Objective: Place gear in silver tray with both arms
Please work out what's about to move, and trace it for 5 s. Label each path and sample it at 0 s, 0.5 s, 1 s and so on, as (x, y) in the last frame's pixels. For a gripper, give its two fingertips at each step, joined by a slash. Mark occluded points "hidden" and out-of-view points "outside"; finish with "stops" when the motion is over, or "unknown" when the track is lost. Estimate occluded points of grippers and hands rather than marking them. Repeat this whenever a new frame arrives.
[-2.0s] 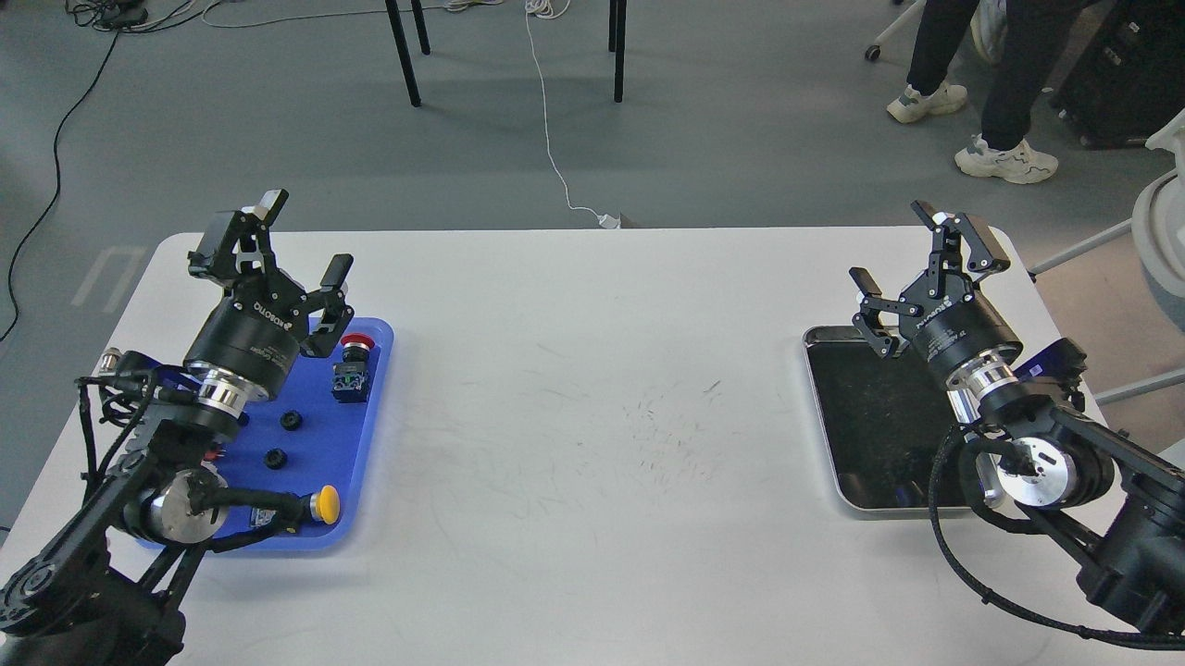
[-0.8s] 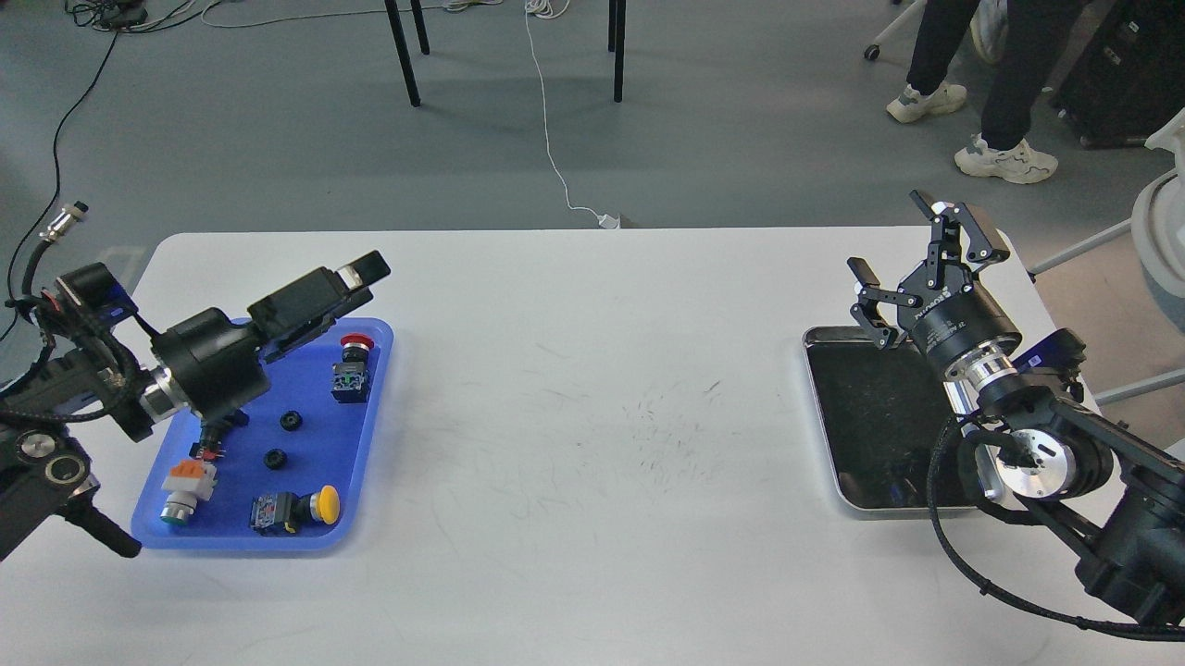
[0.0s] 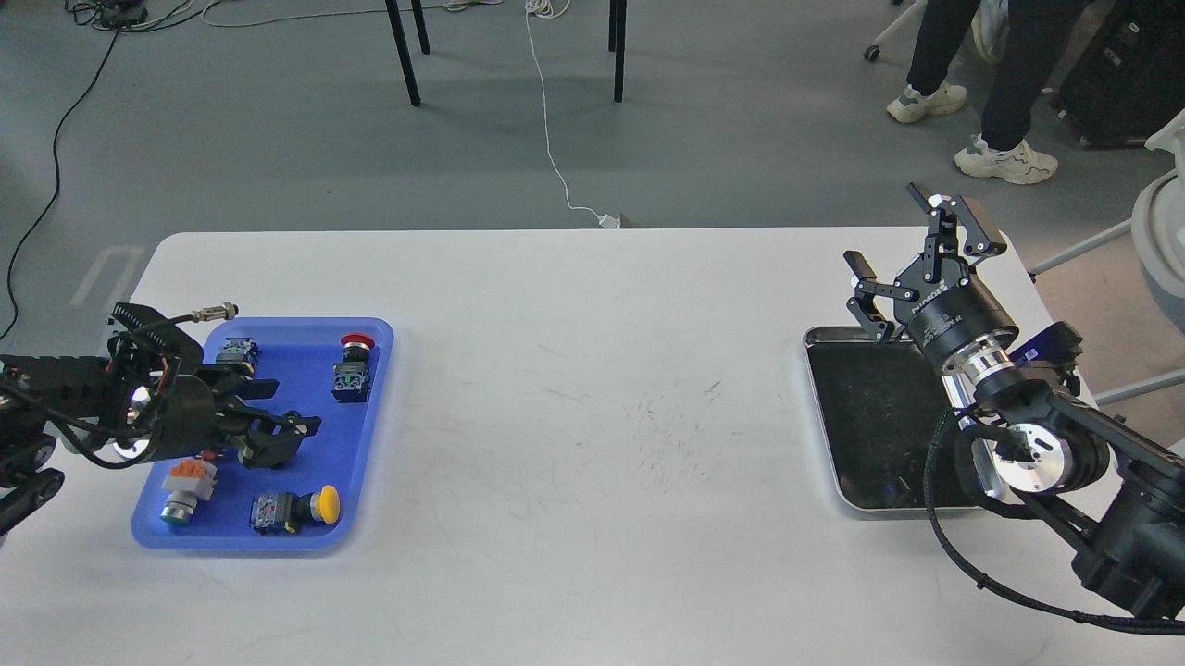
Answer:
small black gear: (291, 420) (291, 420) (291, 420) (307, 352) (470, 342) (566, 386) (614, 405) (624, 409) stops
robot's left gripper: (316, 423)/(278, 393) (316, 432)/(284, 408) (302, 426)/(296, 421) (323, 350)/(317, 345) (509, 354)/(505, 347) (648, 406)/(644, 399) (635, 408)/(631, 399) (639, 432)/(614, 385) (659, 404)/(622, 349) (493, 145)/(486, 196) (294, 90)/(349, 161)
robot's right gripper: (912, 187)/(852, 248) (911, 185)/(851, 246) (913, 185)/(853, 247) (918, 181)/(858, 243) (882, 58)/(822, 134) (828, 22)/(779, 105) (831, 37)/(784, 119) (833, 42)/(786, 123) (861, 46)/(812, 126) (819, 135)/(811, 200) (645, 323)/(692, 301)

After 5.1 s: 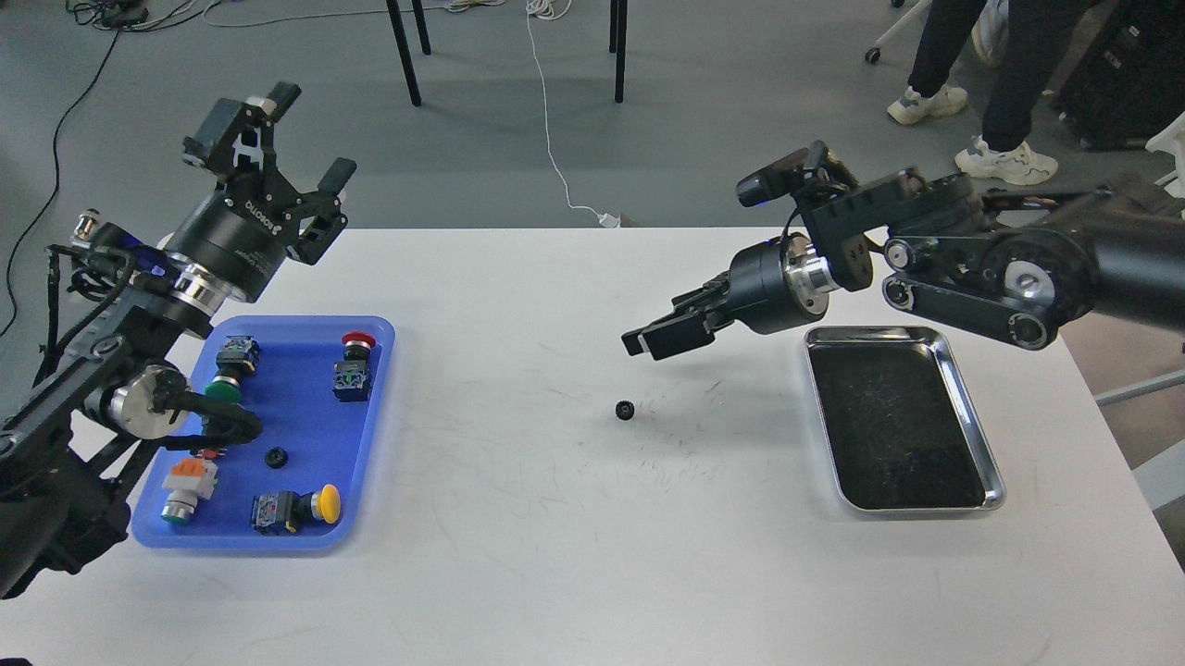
small black gear: (624, 409) hidden hidden (624, 409) (624, 409) (624, 409) (624, 409) (623, 406) (710, 376) (892, 363) (880, 384)
robot's left gripper: (285, 92)/(343, 162) (291, 90)/(350, 161) (302, 104)/(361, 172) (308, 105)/(366, 174) (312, 103)/(371, 172) (313, 106)/(372, 175) (316, 107)/(375, 175) (317, 106)/(376, 175) (322, 108)/(381, 177) (350, 118)/(407, 187) (350, 118)/(406, 187)
robot's right gripper: (623, 356)/(668, 317) (581, 426)/(612, 370) (575, 435)/(605, 379) (598, 432)/(627, 376) (611, 428)/(634, 388) (615, 425)/(634, 392) (621, 417)/(627, 407) (620, 413)/(625, 405) (702, 341)/(707, 334) (890, 365)/(898, 356) (877, 388)/(891, 374)

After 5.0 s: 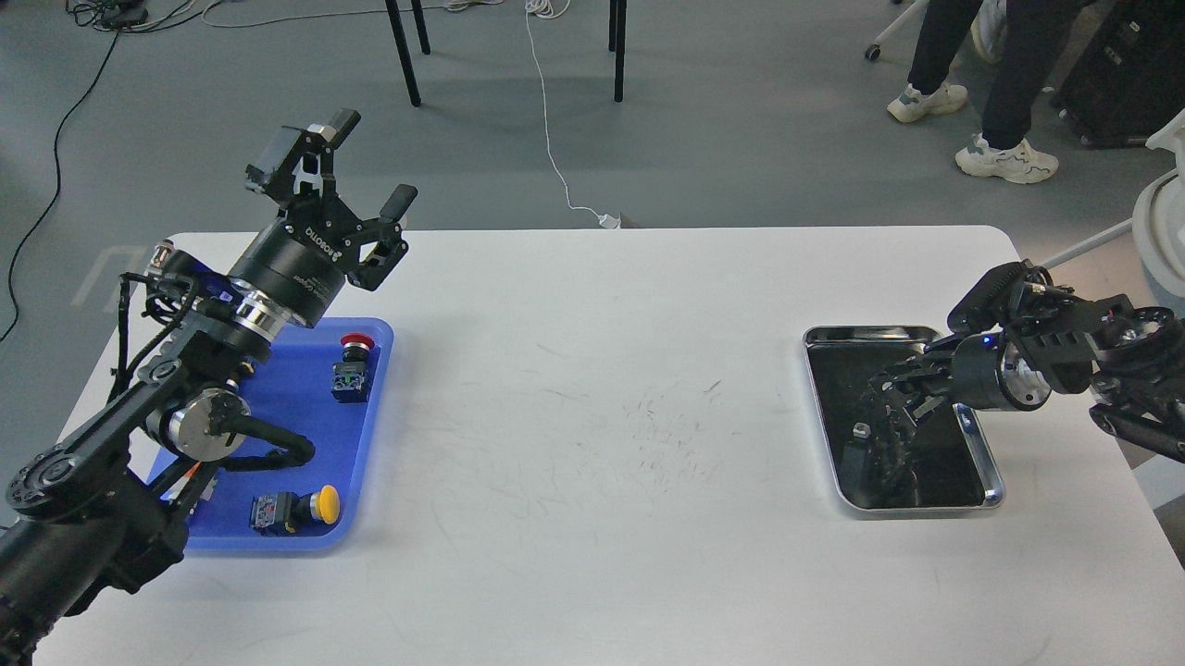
small black gear: hidden hidden hidden (274, 459) (274, 459) (274, 459) (274, 459) (274, 459) (335, 430) (494, 355) (673, 449)
robot's left gripper: (349, 118)/(406, 187) (349, 118)/(405, 186) (313, 105)/(371, 174) (397, 322)/(359, 322) (275, 464)/(243, 430) (303, 459)/(276, 433) (297, 467)/(271, 443) (287, 464)/(274, 453) (305, 435)/(297, 427) (515, 353)/(509, 342) (692, 449)/(688, 435)
robot's right gripper: (877, 388)/(891, 374) (851, 400)/(892, 356) (797, 198)/(831, 227) (843, 173)/(804, 239) (836, 178)/(798, 244) (841, 176)/(802, 242) (842, 176)/(803, 242) (842, 177)/(803, 243) (843, 175)/(804, 241) (858, 124)/(812, 194) outside/(781, 33)

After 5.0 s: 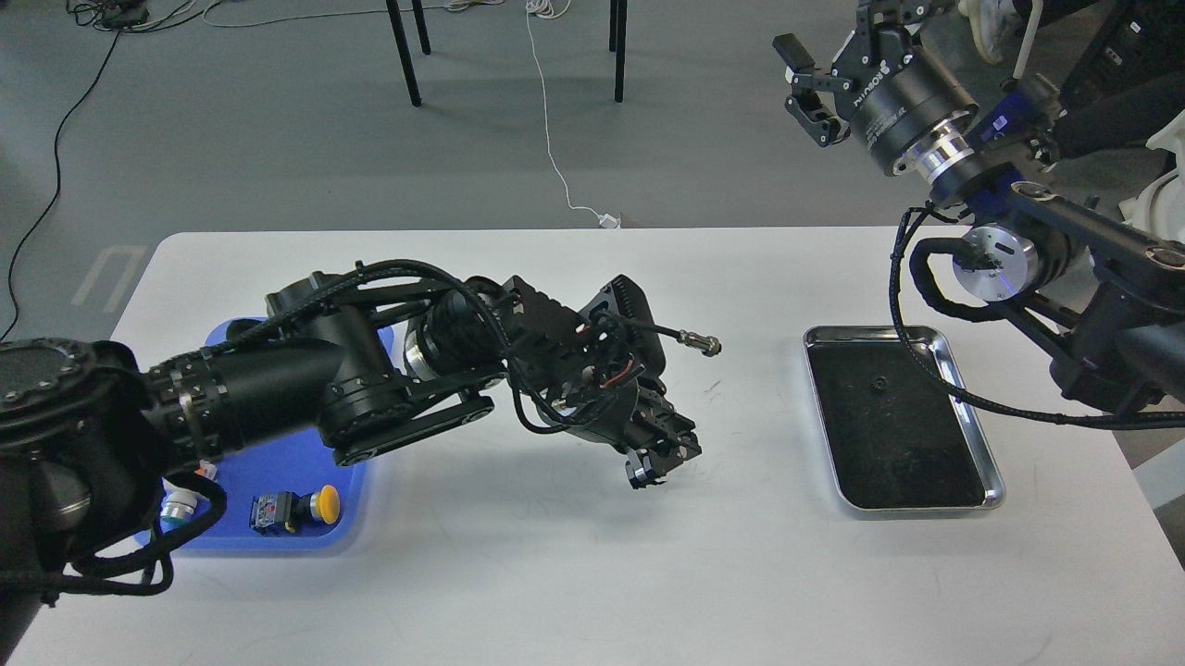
small black gear: (678, 451) (656, 457) stops
robot's left gripper: (696, 452)/(692, 439) (669, 454)/(664, 442) (671, 457)/(666, 444) (665, 467)/(660, 454) (664, 470)/(658, 452) (672, 489)/(649, 420) (668, 297)/(621, 284) (404, 114)/(437, 180) (333, 113)/(384, 179) stops
robot's right gripper: outside/(780, 34) outside/(756, 60) outside/(759, 70) outside/(756, 71) outside/(757, 71) outside/(761, 69) (843, 74)/(825, 148) (722, 314)/(761, 316) (664, 458)/(696, 403) (639, 487)/(660, 436) (637, 480)/(651, 444)

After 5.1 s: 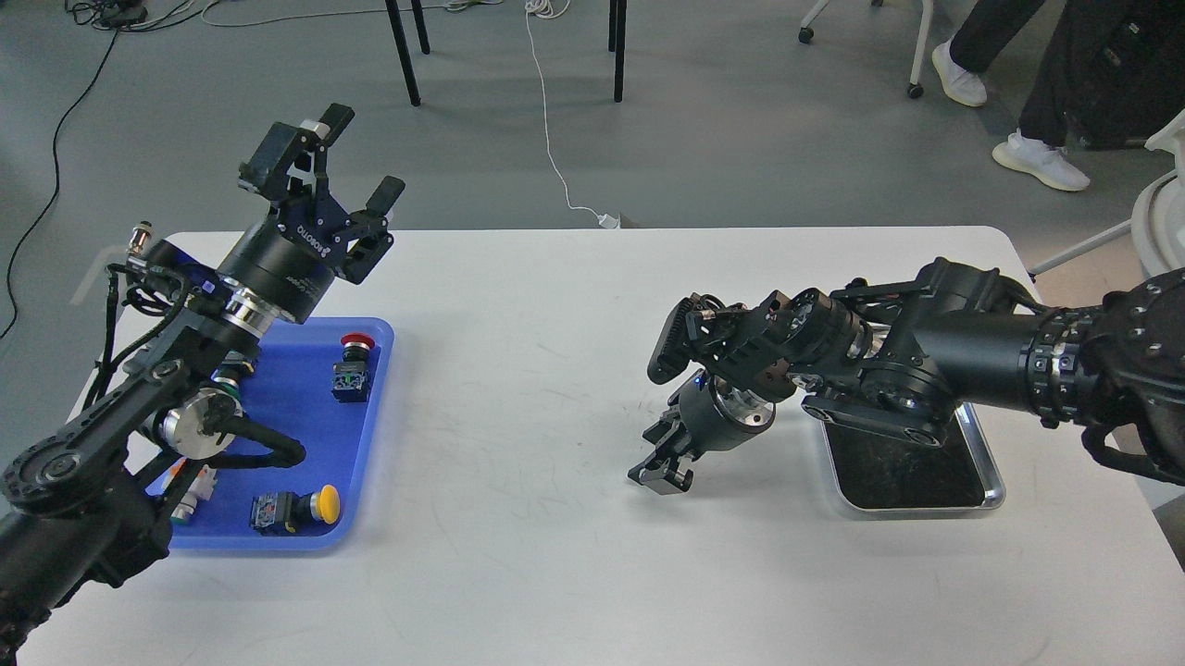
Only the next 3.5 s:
small black gear: (657, 464) (657, 464) (659, 456) (744, 419) (886, 411) (908, 455) stops
robot's left gripper: (341, 112)/(393, 179) (347, 115)/(398, 181) (351, 116)/(402, 183) (353, 118)/(404, 184) (367, 124)/(417, 190) (369, 125)/(419, 191) (370, 125)/(420, 190) (400, 180)/(450, 240)
robot's right gripper: (638, 479)/(652, 443) (654, 479)/(667, 443) (653, 467)/(657, 456) (702, 383)/(707, 372) (896, 427)/(903, 417) (898, 463)/(917, 436) (844, 392)/(889, 356) (788, 180)/(774, 249)

